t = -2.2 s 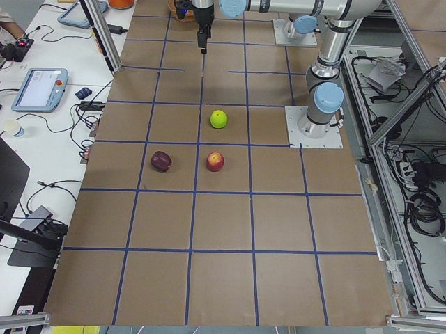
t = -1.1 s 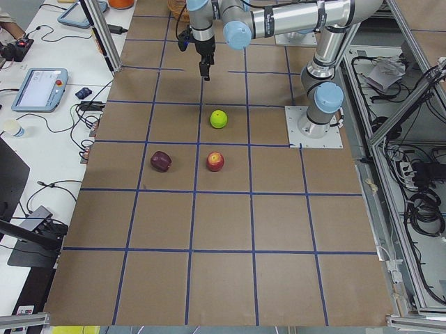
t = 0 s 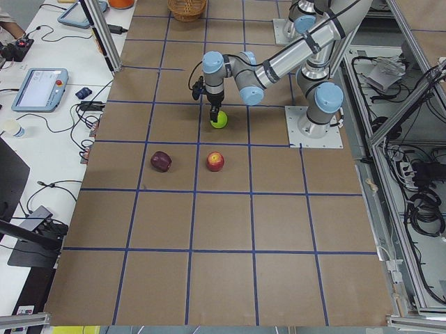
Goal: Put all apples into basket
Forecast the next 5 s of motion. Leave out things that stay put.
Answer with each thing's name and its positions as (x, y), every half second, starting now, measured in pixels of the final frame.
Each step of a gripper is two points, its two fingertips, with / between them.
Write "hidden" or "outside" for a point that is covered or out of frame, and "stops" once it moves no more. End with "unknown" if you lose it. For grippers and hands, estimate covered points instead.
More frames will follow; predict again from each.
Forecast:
green apple: (219, 119) (212, 109) (206, 99) (199, 90) (194, 72) (196, 70) (200, 69) stops
robot's left gripper: (216, 123)/(219, 108) (218, 127)/(221, 113) (213, 124)/(214, 111) (201, 97)/(200, 85) (197, 74)/(193, 63) (202, 72)/(199, 61) (199, 71)/(195, 59) (193, 88)/(193, 75) (197, 125)/(201, 110) (208, 157)/(212, 141) (212, 163)/(216, 147)
robot's right gripper: outside outside outside outside outside outside (216, 3)/outside (205, 15)/(206, 6) (200, 38)/(202, 28) (198, 57)/(200, 47) (197, 66)/(200, 56)

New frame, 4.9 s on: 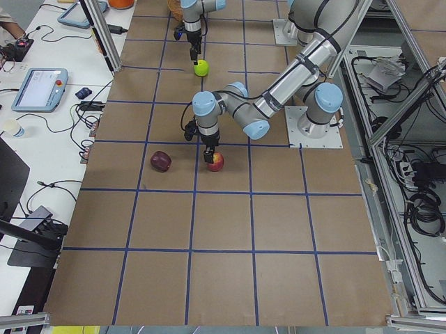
green apple: (201, 68) (201, 68) (201, 67) (197, 50) (193, 36) hidden hidden hidden hidden hidden hidden
red-yellow apple: (215, 161) (215, 161) (215, 161) (215, 158) (213, 150) (210, 120) (207, 91) (204, 67) stops
robot's left gripper: (212, 162)/(216, 146) (212, 166)/(217, 150) (212, 169)/(217, 153) (213, 170)/(217, 155) (212, 158)/(214, 145) (205, 114)/(203, 103) (204, 78)/(199, 68) (207, 73)/(201, 63) (205, 72)/(198, 60) (198, 76)/(192, 62) (190, 106)/(190, 91)
robot's right gripper: (197, 65)/(200, 55) (198, 69)/(201, 59) (199, 72)/(201, 63) (196, 66)/(199, 57) (187, 35)/(191, 26) outside outside outside outside outside outside

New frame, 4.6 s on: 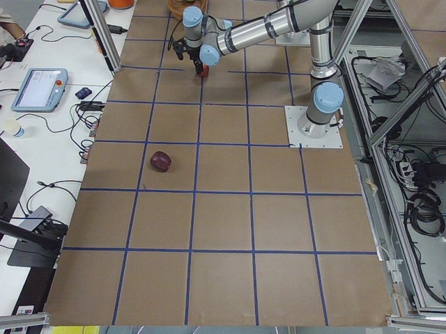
red-yellow apple: (202, 69) (202, 69) (202, 69) (202, 69) (202, 69) (202, 68) (199, 57) (197, 46) (194, 36) hidden hidden
dark red apple: (161, 161) (161, 161) (161, 161) (161, 161) (161, 161) (161, 161) (165, 153) (169, 144) (173, 135) (187, 106) (201, 78)
robot's left gripper: (196, 82)/(192, 67) (187, 116)/(189, 100) (175, 140)/(186, 126) (165, 158)/(180, 145) (156, 166)/(172, 154) (155, 168)/(170, 156) (155, 167)/(169, 154) (157, 165)/(168, 154) (170, 142)/(178, 131) (191, 106)/(194, 95) (203, 80)/(205, 70)
robot's right gripper: outside (187, 4)/outside (192, 32)/(196, 23) (197, 56)/(203, 46) (201, 65)/(206, 55) (201, 70)/(206, 61) (202, 74)/(207, 64) (201, 70)/(205, 62) (194, 40)/(199, 33) (193, 4)/outside outside

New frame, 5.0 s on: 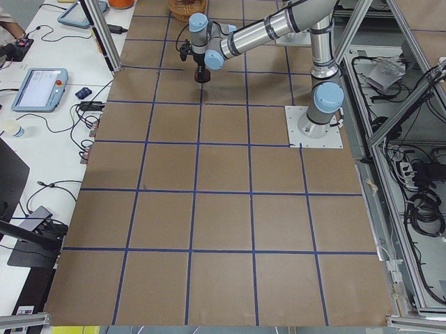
robot's left gripper: (205, 79)/(206, 69) (206, 73)/(206, 63) (207, 71)/(206, 58) (209, 62)/(208, 48) (220, 52)/(222, 38) (221, 55)/(224, 40) (221, 58)/(222, 43) (220, 55)/(220, 41) stops
robot's right gripper: outside (190, 3)/outside (192, 5)/outside outside (193, 11)/(195, 3) (200, 39)/(202, 30) (203, 62)/(205, 52) (205, 69)/(207, 59) (206, 73)/(208, 63) (206, 72)/(208, 64) (198, 42)/(201, 35)

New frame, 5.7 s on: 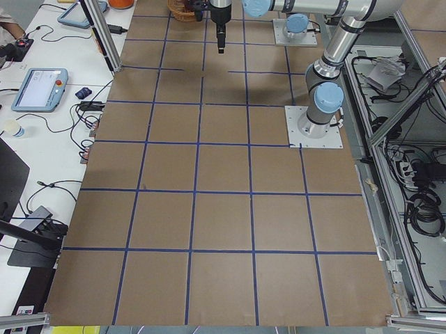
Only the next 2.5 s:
robot's right gripper: (192, 4)/outside (189, 6)/outside (189, 5)/outside outside outside outside

